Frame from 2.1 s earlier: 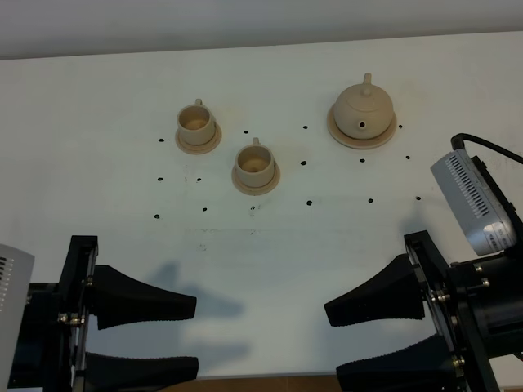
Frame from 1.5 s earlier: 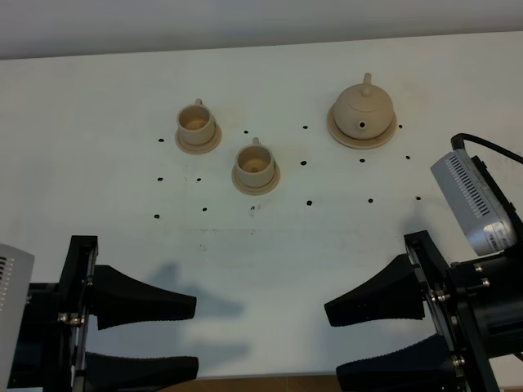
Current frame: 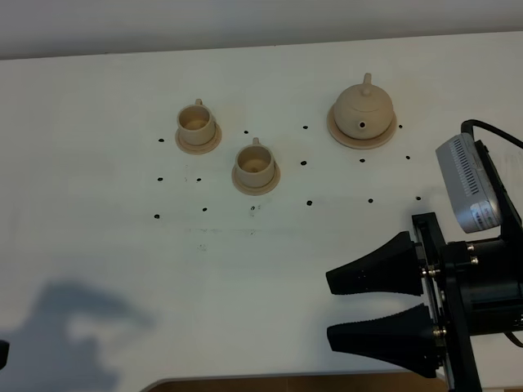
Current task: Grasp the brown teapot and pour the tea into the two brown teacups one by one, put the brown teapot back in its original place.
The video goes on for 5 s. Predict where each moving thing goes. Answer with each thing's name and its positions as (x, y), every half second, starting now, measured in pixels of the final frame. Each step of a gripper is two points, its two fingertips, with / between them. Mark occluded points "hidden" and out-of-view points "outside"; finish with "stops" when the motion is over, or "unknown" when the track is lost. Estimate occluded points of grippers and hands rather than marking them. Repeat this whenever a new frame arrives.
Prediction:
right gripper: (328, 283)/(329, 339) (327, 275)/(327, 330) (327, 265)/(326, 317) (337, 227)/(323, 267) (348, 148)/(320, 171) (335, 96)/(305, 106) (355, 55)/(321, 58) (374, 32)/(338, 36) (385, 42)/(350, 46) (392, 67)/(358, 71) (397, 63)/(362, 66)

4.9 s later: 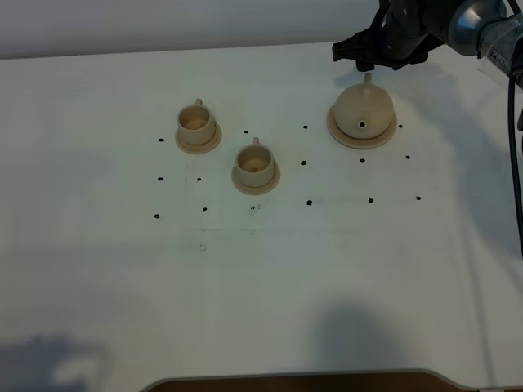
brown teapot: (364, 109) (364, 109) (364, 109) (364, 109) (365, 108) (367, 106) (374, 106) (374, 105) (367, 106) (361, 106) (362, 106)
right gripper: (397, 64)/(363, 67) (395, 61)/(361, 65) (396, 65)/(362, 68) (398, 71)/(365, 76) (408, 74)/(373, 80) (425, 79)/(389, 84) (442, 91)/(404, 97) (446, 106)/(409, 114) (435, 116)/(399, 125) (423, 120)/(387, 126) (425, 95)/(389, 102)

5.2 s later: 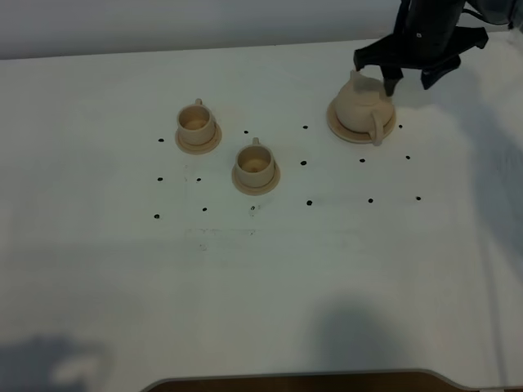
brown teapot: (363, 106) (363, 106) (363, 106) (363, 106) (364, 106) (364, 105) (365, 103) (364, 101) (363, 101) (359, 94) (306, 82)
right gripper: (426, 87)/(389, 95) (407, 115)/(372, 124) (402, 122)/(368, 130) (400, 126)/(368, 133) (400, 125)/(370, 133) (396, 125)/(375, 132) (391, 125)/(380, 129) (390, 122)/(380, 126) (389, 120)/(379, 124) (387, 110)/(377, 114) (334, 96)/(325, 100)

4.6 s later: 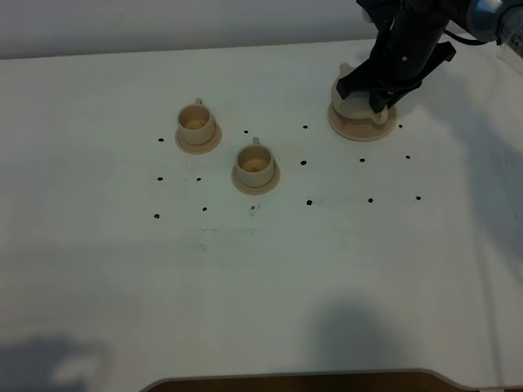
brown teapot: (359, 93) (292, 79) (238, 75) (226, 98) hidden hidden (233, 87) (232, 85) (232, 83) stops
right gripper: (387, 109)/(377, 113) (321, 93)/(312, 97) (268, 86)/(261, 91) (260, 102)/(253, 108) (258, 95)/(253, 101) (257, 89)/(252, 95) (257, 83)/(251, 88) (256, 79)/(250, 84) (255, 75)/(249, 80) stops

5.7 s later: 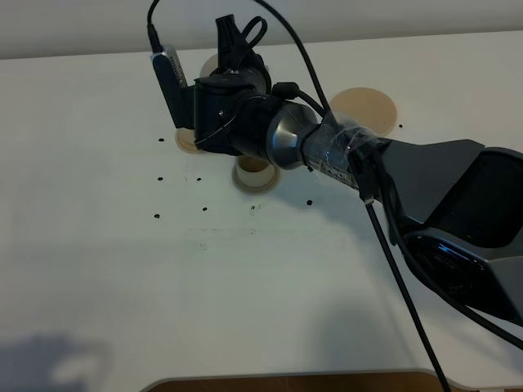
brown teapot: (228, 81) hidden hidden hidden (234, 102) (240, 97) (258, 116) (287, 146) (298, 146) (302, 144) (300, 141)
right gripper: (253, 75)/(247, 80) (258, 89)/(253, 95) (263, 98)/(257, 104) (266, 102)/(260, 108) (270, 111)/(263, 116) (278, 110)/(270, 115) (301, 130)/(292, 136) (330, 151)/(323, 158) (338, 142)/(333, 150) (339, 133)/(334, 141) (333, 123)/(328, 131)

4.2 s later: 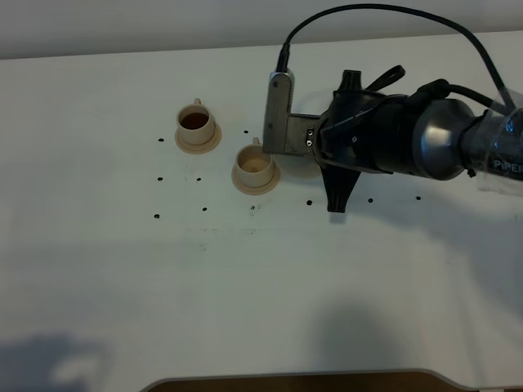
brown teapot: (303, 145) (301, 142) (299, 136) (296, 129) (296, 125) (298, 121) (293, 117) (289, 113) (284, 110) (281, 111) (288, 120)
right gripper: (342, 138)/(337, 146) (336, 128)/(331, 136) (331, 117)/(325, 124) (325, 106)/(319, 113) (322, 101)/(316, 107) (321, 97)/(314, 103) (315, 91)/(308, 97) (311, 88)/(303, 92) (305, 85)/(297, 89) (302, 85)/(295, 90) (314, 96)/(307, 102)

